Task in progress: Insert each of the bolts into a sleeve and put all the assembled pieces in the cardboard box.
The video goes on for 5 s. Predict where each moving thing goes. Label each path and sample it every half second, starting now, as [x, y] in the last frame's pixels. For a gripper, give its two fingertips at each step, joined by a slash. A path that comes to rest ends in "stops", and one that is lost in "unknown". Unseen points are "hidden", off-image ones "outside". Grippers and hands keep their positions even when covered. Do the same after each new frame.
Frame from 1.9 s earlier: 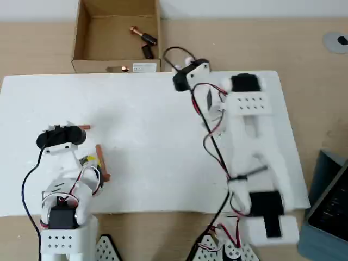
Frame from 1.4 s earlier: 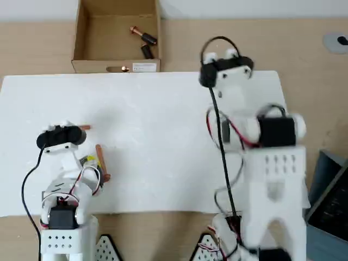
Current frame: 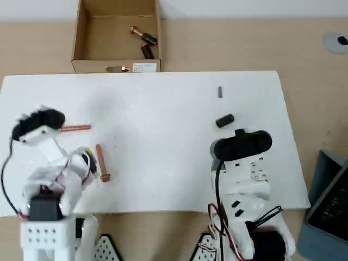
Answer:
copper bolt: [73, 128] hidden hidden [73, 128] [74, 130] [74, 132] [60, 118] [65, 104] [81, 115] [93, 128] [112, 126]
left gripper: [88, 149]/[83, 151] [74, 144]/[75, 133] [67, 139]/[72, 126] [62, 136]/[69, 121] [62, 136]/[66, 124] [65, 136]/[67, 127] [53, 120]/[54, 113] [57, 103]/[61, 98] [76, 109]/[76, 108] [93, 120]/[86, 124] [114, 120]/[106, 124]
right gripper: [216, 145]/[229, 144] [217, 145]/[229, 145] [219, 144]/[231, 144] [220, 144]/[232, 143] [220, 144]/[232, 143] [220, 144]/[232, 143] [223, 143]/[235, 143] [225, 144]/[237, 144] [223, 144]/[235, 143] [208, 144]/[220, 142] [178, 154]/[189, 148]

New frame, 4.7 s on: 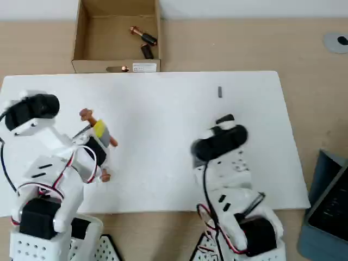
copper bolt: [98, 128] [121, 126] [131, 132] [138, 136] [144, 143] [150, 150] [156, 158] [167, 154] [179, 151] [192, 143] hidden
black sleeve: hidden [171, 154] [158, 156] [158, 156] [158, 156] [157, 156] [157, 156] [167, 152] [178, 148] [191, 140] hidden
left gripper: [99, 121]/[92, 125] [123, 119]/[115, 123] [132, 124]/[123, 129] [140, 130]/[131, 134] [148, 136]/[137, 138] [157, 141]/[140, 143] [165, 147]/[143, 148] [140, 135]/[127, 136] [115, 123]/[111, 125] [106, 147]/[102, 148] [108, 157]/[103, 158]
right gripper: [196, 145]/[208, 141] [166, 159]/[177, 152] [153, 163]/[164, 153] [153, 163]/[164, 153] [153, 163]/[164, 153] [152, 163]/[163, 153] [152, 163]/[163, 153] [162, 158]/[173, 149] [172, 153]/[184, 146] [185, 142]/[198, 138] [173, 102]/[185, 97]

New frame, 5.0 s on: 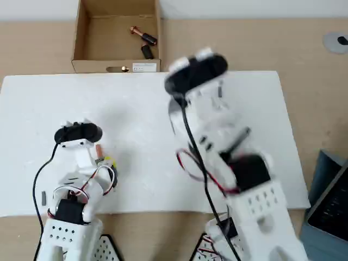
right gripper: [173, 102]/[185, 97] [155, 74]/[165, 69] [136, 45]/[145, 42] [134, 44]/[144, 36] [137, 47]/[149, 36] [142, 45]/[153, 36] [150, 41]/[161, 34] [169, 41]/[180, 35] [186, 59]/[198, 52] [196, 97]/[209, 88] [205, 112]/[219, 116]

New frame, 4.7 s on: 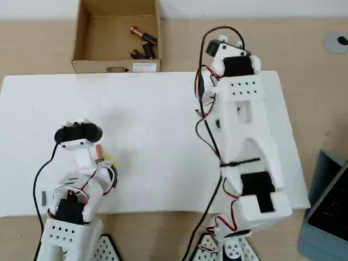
black sleeve: [225, 121] [225, 121] [225, 121] [226, 122] [224, 117] [216, 96] [224, 99] hidden hidden [235, 144] [235, 144]
left gripper: [108, 157]/[103, 158] [108, 157]/[103, 158] [108, 157]/[103, 158] [108, 157]/[103, 158] [108, 157]/[103, 158] [108, 157]/[103, 158] [107, 157]/[103, 158] [101, 158]/[100, 155] [95, 161]/[99, 154] [88, 168]/[103, 159] [87, 168]/[103, 160]
right gripper: [200, 113]/[213, 102] [209, 111]/[222, 126] [217, 113]/[225, 128] [220, 116]/[227, 128] [221, 112]/[225, 123] [213, 90]/[215, 102] [223, 98]/[221, 110] [227, 123]/[224, 135] [232, 141]/[227, 153] [234, 139]/[228, 151] [234, 139]/[228, 151]

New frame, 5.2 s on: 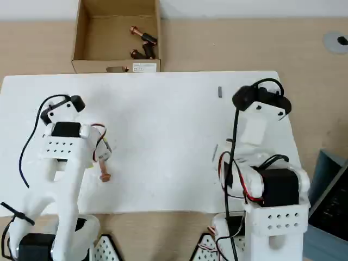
copper bolt: [102, 163] [98, 164] [93, 164] [84, 157] [67, 134] [54, 125] [47, 122] [49, 126] stops
left gripper: [89, 167]/[104, 159] [89, 169]/[100, 162] [89, 171]/[97, 164] [84, 163]/[89, 158] [69, 139]/[72, 133] [57, 131]/[59, 123] [50, 125]/[51, 116] [51, 126]/[48, 117] [42, 116]/[40, 108] [39, 110]/[34, 105] [44, 105]/[37, 110]

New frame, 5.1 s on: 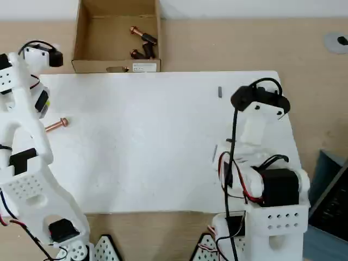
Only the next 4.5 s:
copper bolt: [51, 128] [51, 128] [51, 128] [51, 128] [51, 129] [51, 129] [50, 128] [50, 126] hidden [64, 122]
black sleeve: [235, 144] [235, 144] [235, 144] [235, 144] [235, 143] [235, 141] [236, 139] [236, 137] [237, 140] [239, 148]
left gripper: [47, 103]/[39, 113] [48, 117]/[45, 128] [55, 120]/[56, 129] [60, 117]/[60, 128] [59, 120]/[60, 129] [58, 120]/[60, 128] [58, 118]/[60, 126] [58, 116]/[60, 123] [57, 95]/[53, 100] [78, 111]/[71, 113]
right gripper: [234, 139]/[228, 151] [234, 139]/[228, 151] [234, 139]/[228, 151] [234, 139]/[228, 151] [234, 138]/[228, 149] [235, 136]/[229, 147] [236, 134]/[229, 145] [238, 133]/[230, 144] [242, 136]/[231, 145] [244, 146]/[231, 151]

